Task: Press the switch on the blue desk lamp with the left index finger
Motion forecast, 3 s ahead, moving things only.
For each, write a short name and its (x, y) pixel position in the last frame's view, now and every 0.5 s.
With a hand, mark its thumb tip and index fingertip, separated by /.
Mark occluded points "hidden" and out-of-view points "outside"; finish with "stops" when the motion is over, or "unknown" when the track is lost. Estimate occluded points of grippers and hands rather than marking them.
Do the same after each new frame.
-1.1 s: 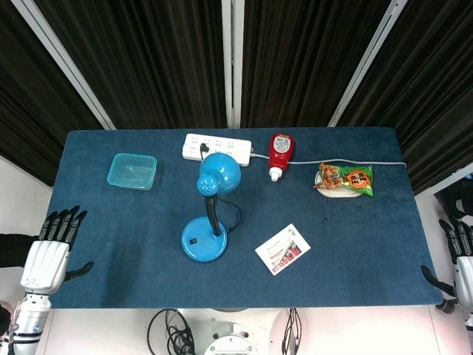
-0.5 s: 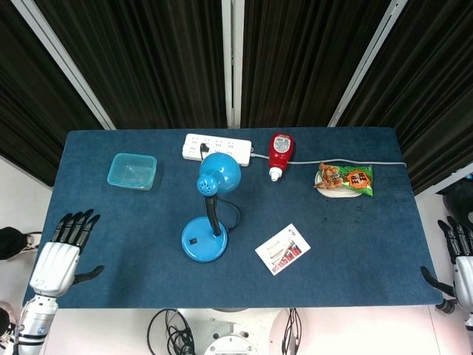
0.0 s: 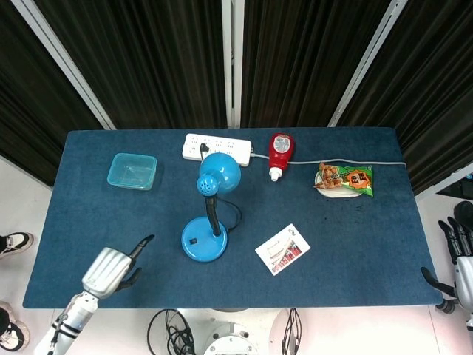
left robot hand: (140, 269)/(153, 236) (163, 272)/(179, 243) (172, 269)/(195, 241) (174, 269)/(196, 241) (174, 269)/(195, 241) (169, 264)/(187, 235) (148, 245)/(155, 212)

